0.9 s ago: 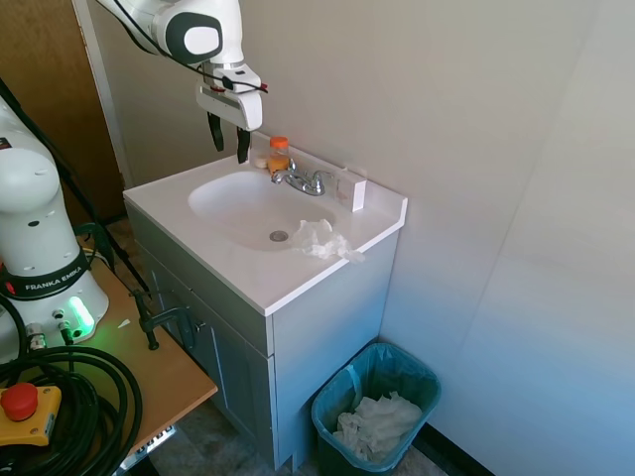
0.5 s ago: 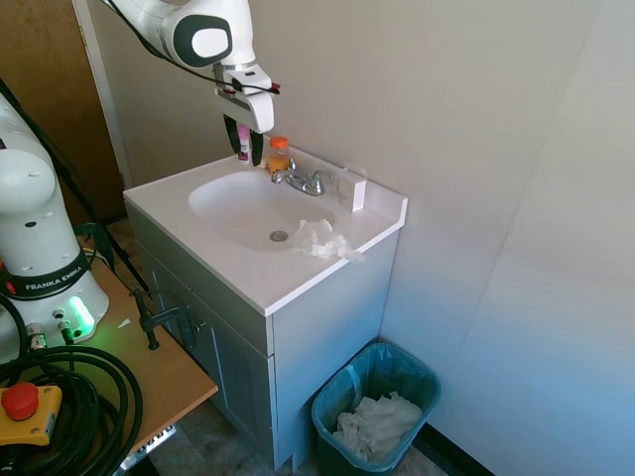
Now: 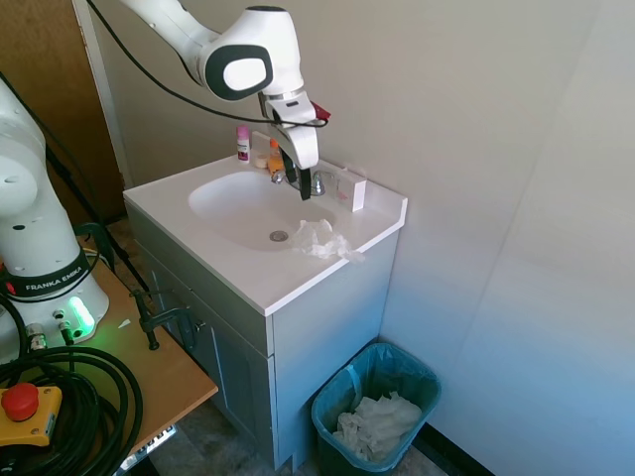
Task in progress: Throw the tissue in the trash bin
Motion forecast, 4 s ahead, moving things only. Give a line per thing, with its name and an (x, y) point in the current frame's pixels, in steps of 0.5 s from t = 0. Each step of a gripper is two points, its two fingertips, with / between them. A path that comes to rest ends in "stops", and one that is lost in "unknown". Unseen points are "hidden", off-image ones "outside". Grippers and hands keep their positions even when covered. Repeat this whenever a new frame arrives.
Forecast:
crumpled white tissue: (323, 241) (323, 241) (324, 240) (324, 237) (321, 230) (325, 230) (357, 257) (389, 283) (409, 298)
robot gripper: (292, 182)/(306, 199) (320, 220)/(330, 238) (324, 231)/(334, 250) (323, 228)/(331, 246) (324, 225)/(329, 234) (331, 228)/(333, 231) (364, 255)/(366, 259) (396, 283)/(399, 287) (416, 299)/(419, 303)

